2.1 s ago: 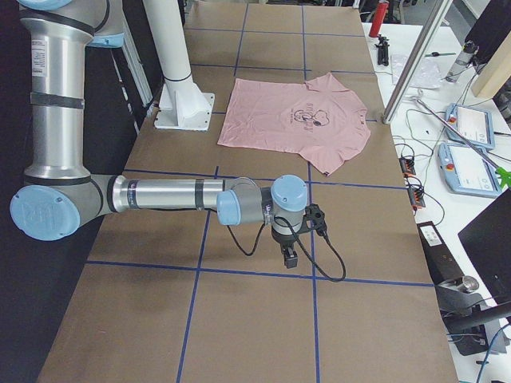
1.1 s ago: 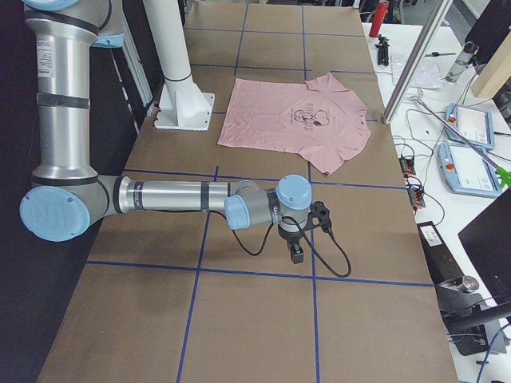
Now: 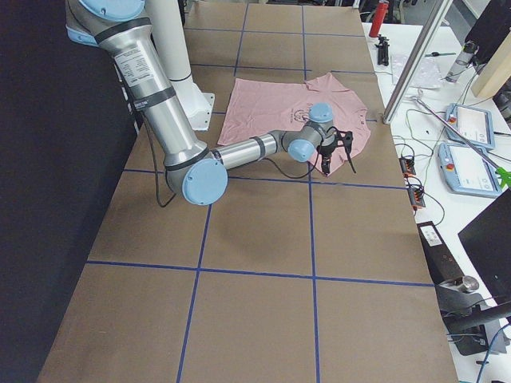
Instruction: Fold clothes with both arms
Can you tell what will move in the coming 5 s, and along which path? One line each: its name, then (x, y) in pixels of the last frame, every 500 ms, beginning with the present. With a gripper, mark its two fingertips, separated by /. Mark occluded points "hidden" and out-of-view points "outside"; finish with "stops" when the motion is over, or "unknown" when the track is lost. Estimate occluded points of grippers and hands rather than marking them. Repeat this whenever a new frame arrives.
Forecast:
robot's left gripper: outside/(274, 3) (280, 0)/(273, 3) (279, 0)/(273, 3) (279, 1)/(273, 3) (278, 1)/(271, 2) outside/(270, 2) outside/(271, 1) (292, 7)/(287, 10) (315, 40)/(314, 46) (328, 64)/(328, 70) (329, 71)/(328, 76)
robot's right gripper: (329, 157)/(327, 173) (331, 162)/(329, 174) (329, 167)/(327, 177) (329, 171)/(328, 174) (329, 157)/(329, 158) (328, 142)/(328, 143) (331, 136)/(331, 137) (330, 123)/(328, 134) (314, 119)/(310, 136) (308, 118)/(304, 136) (307, 120)/(303, 138)

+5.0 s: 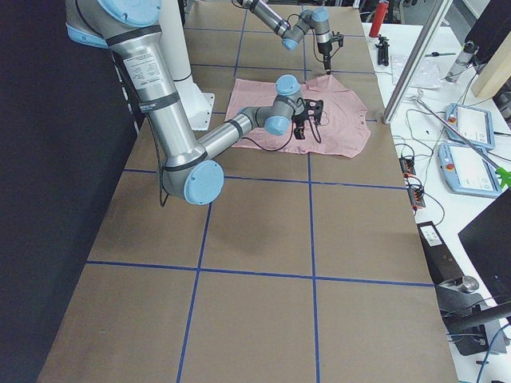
robot's left gripper: (329, 71)/(328, 76) (328, 75)/(328, 76) (330, 79)/(330, 80) (326, 94)/(326, 94) (334, 96)/(334, 96) (316, 89)/(316, 91) (305, 85)/(305, 86) (300, 84)/(301, 85) (295, 80)/(295, 80) stops
robot's right gripper: (307, 120)/(303, 138) (306, 120)/(303, 138) (306, 119)/(303, 137) (306, 119)/(302, 137) (305, 121)/(301, 138) (294, 112)/(288, 129) (254, 113)/(243, 127) (235, 127)/(223, 139) (231, 133)/(219, 144) (228, 137)/(217, 147) (220, 141)/(217, 144)

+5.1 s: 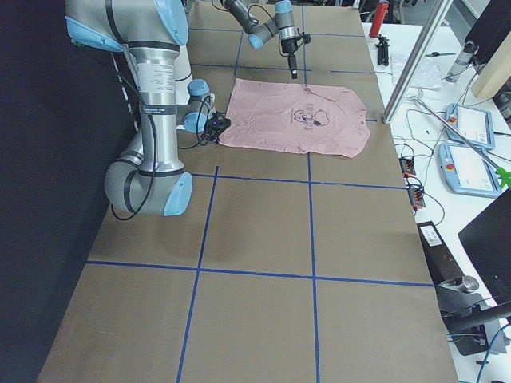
pink T-shirt: (295, 118) (295, 118) (295, 118) (295, 117) (294, 118) (294, 118) (293, 118) (292, 118) (289, 118) (283, 119) (288, 120)
robot's left gripper: (294, 80)/(295, 80) (285, 80)/(287, 79) (258, 73)/(261, 75) (245, 71)/(248, 77) (242, 75)/(244, 81) (238, 77)/(240, 82) (236, 79)/(237, 83) (235, 80)/(235, 81) (229, 73)/(229, 73) (222, 66)/(222, 66) (237, 70)/(237, 70)
robot's right gripper: (219, 141)/(217, 143) (221, 136)/(221, 136) (220, 130)/(219, 130) (216, 128)/(216, 128) (215, 127)/(215, 127) (214, 127)/(214, 127) (214, 127)/(214, 127) (214, 127)/(214, 127) (207, 122)/(207, 123) (205, 122)/(205, 123) (238, 124)/(238, 124)

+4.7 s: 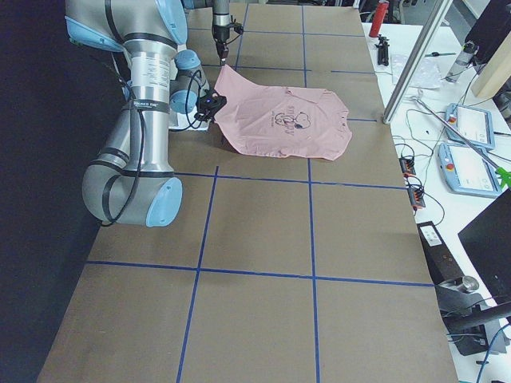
pink T-shirt: (281, 119) (292, 121) (301, 123) (306, 124) (311, 125) stops
robot's left gripper: (223, 67)/(223, 67) (251, 74)/(251, 74) (287, 73)/(287, 73) (313, 77)/(313, 77) (322, 84)/(322, 84) (324, 84)/(324, 84) (324, 85)/(324, 85) (321, 83)/(323, 83) (310, 80)/(312, 80) stops
robot's right gripper: (213, 122)/(213, 122) (257, 126)/(257, 126) (297, 136)/(297, 136) (326, 144)/(326, 144) (336, 150)/(336, 151) (342, 151)/(342, 151) (340, 150)/(339, 150) (335, 138)/(330, 149) (299, 141)/(291, 156) (288, 147)/(279, 159) (286, 151)/(278, 162)

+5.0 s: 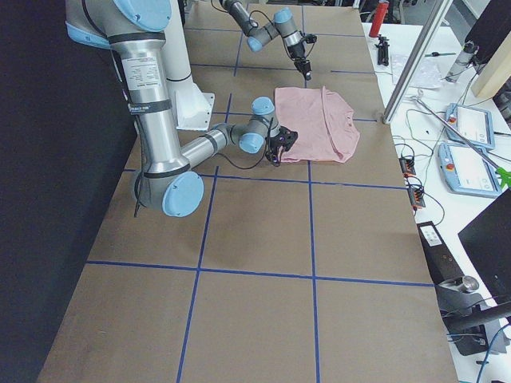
pink T-shirt: (315, 126) (309, 127) (303, 128) (285, 131) (264, 135) (259, 136) (259, 136) (259, 136) (260, 136) (260, 136) (271, 131)
robot's left gripper: (307, 81)/(309, 81) (307, 81)/(309, 82) (307, 81)/(309, 82) (307, 81)/(309, 81) (301, 82)/(303, 82) (276, 84)/(278, 84) (264, 90)/(268, 92) (264, 92)/(268, 95) (263, 94)/(266, 96) (267, 94)/(267, 94) (295, 86)/(295, 86)
robot's right gripper: (286, 151)/(278, 162) (282, 155)/(280, 159) (267, 147)/(266, 147) (218, 128)/(217, 129) (203, 125)/(201, 128) (228, 123)/(220, 136) (250, 127)/(241, 142) (254, 126)/(245, 142) stops

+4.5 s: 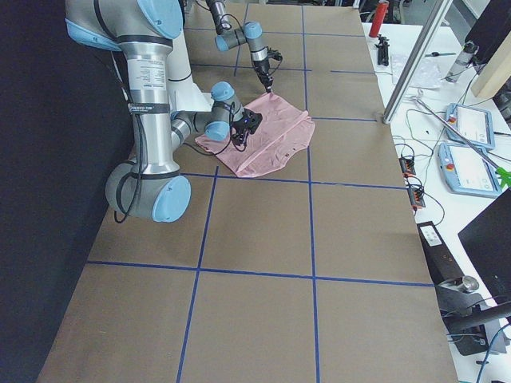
pink T-shirt: (260, 136) (272, 131) (283, 126) (292, 122) stops
robot's left gripper: (269, 94)/(269, 94) (299, 86)/(299, 86) (329, 97)/(329, 97) (337, 101)/(337, 101) (334, 96)/(337, 97) (331, 91)/(334, 92) (331, 91)/(334, 92) (331, 91)/(334, 91) (331, 91)/(334, 91) (331, 90)/(334, 90) (310, 84)/(314, 84)
robot's right gripper: (255, 129)/(246, 145) (255, 127)/(246, 143) (255, 123)/(246, 139) (252, 122)/(243, 138) (249, 119)/(239, 133) (246, 122)/(236, 133) (246, 123)/(237, 133) (245, 123)/(237, 131) (243, 128)/(241, 130) (242, 129)/(242, 129) (240, 123)/(240, 124)

